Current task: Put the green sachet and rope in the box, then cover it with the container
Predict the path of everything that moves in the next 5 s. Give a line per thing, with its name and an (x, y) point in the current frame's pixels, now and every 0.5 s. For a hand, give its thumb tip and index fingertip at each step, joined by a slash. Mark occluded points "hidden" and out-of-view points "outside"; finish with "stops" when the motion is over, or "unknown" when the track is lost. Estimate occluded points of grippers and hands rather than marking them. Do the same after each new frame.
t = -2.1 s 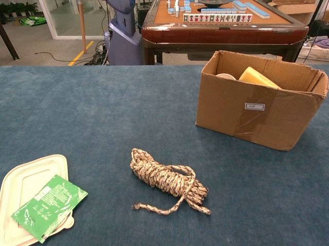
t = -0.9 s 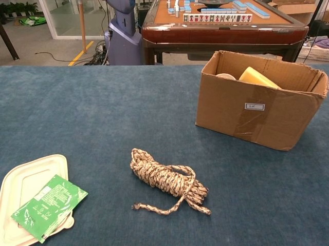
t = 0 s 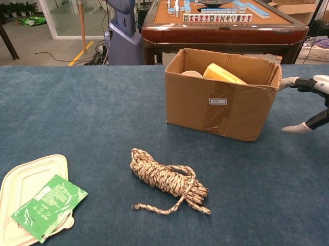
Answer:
brown cardboard box: (222, 93) (208, 90) (186, 88) (159, 91) (130, 95) (104, 100) (95, 101) stops
left robot hand: outside outside outside outside outside outside outside outside outside (0, 210)/(38, 163) (0, 218)/(52, 163)
right robot hand: (282, 130)/(278, 87) (262, 117)/(262, 80) (233, 116)/(237, 73) (206, 125)/(208, 79) (185, 136)/(181, 88) (167, 147)/(158, 97) (185, 141)/(169, 88) (259, 120)/(234, 56) outside outside outside

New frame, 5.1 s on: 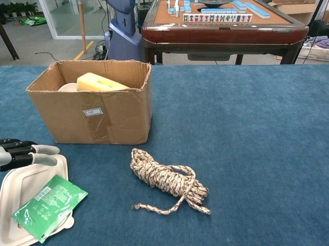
green sachet: (49, 208) (49, 208) (49, 208) (49, 207) (49, 205) (44, 203) (35, 199) (30, 201) (22, 185) (8, 132) (16, 66)
beige container lid: (34, 201) (34, 201) (34, 202) (33, 204) (32, 205) (27, 208) (20, 212) (18, 210) (19, 208) stops
left robot hand: (0, 219)/(55, 162) (13, 223)/(67, 174) (22, 225)/(68, 183) (26, 218)/(68, 186) (29, 210)/(66, 188) (26, 204)/(60, 195) (22, 196)/(50, 203) (23, 195)/(42, 202) (18, 181)/(36, 189) (4, 126)/(13, 129) (7, 56)/(24, 65)

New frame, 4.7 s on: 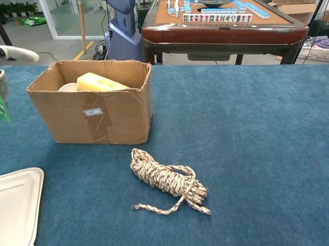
green sachet: (3, 109) (25, 37) (61, 44) (77, 60) (77, 72) (85, 70) (89, 73) (94, 80) (98, 81) stops
left robot hand: (0, 100)/(2, 100) (11, 27)/(38, 43) (59, 48)/(78, 37) (82, 71)/(103, 29) (75, 81)/(102, 24) (80, 73)/(104, 13) (87, 74)/(110, 13) (71, 89)/(102, 26) (30, 115)/(75, 46) (5, 146)/(48, 77) (5, 176)/(36, 129)

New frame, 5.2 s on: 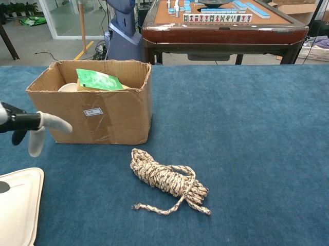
bundle of braided rope: (169, 180) (169, 180) (169, 180) (169, 180) (169, 180) (166, 180) (151, 184) (137, 186) (142, 185) stops
left robot hand: (8, 187)/(34, 154) (56, 187)/(101, 153) (75, 196)/(120, 168) (92, 206)/(146, 173) (107, 206)/(165, 170) (110, 198)/(161, 168) (105, 183)/(131, 174) (89, 176)/(94, 178) (102, 172)/(124, 164) (114, 180)/(156, 161) (114, 189)/(153, 173)

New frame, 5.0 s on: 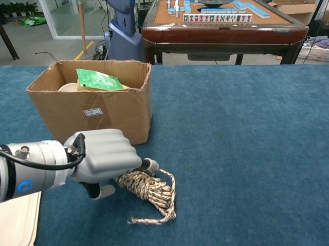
bundle of braided rope: (144, 186) (144, 186) (129, 192) (119, 194) (111, 191) (102, 189) (87, 180) (58, 154) (24, 123) (22, 77) (56, 54)
left robot hand: (114, 189)/(153, 173) (100, 199)/(147, 176) (95, 199)/(127, 182) (97, 191)/(118, 184) (90, 188)/(109, 182) (81, 187)/(100, 179) (66, 181)/(87, 171) (37, 156)/(60, 143) (4, 126)/(22, 109) (5, 83)/(18, 59) (40, 63)/(57, 37)

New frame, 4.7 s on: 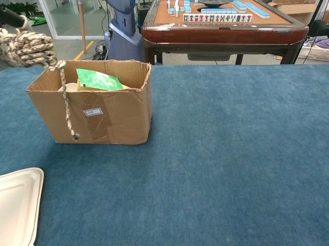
bundle of braided rope: (28, 53) (75, 54) (105, 66) (112, 74) stops
left robot hand: (8, 63)/(27, 35) (61, 64)/(76, 39) (84, 67)/(105, 35) (70, 72)/(99, 29) (34, 77)/(61, 33) (0, 91)/(20, 46) (0, 142)/(7, 100) (0, 199)/(3, 169) (0, 217)/(19, 177) (0, 222)/(23, 178) (0, 227)/(17, 183)

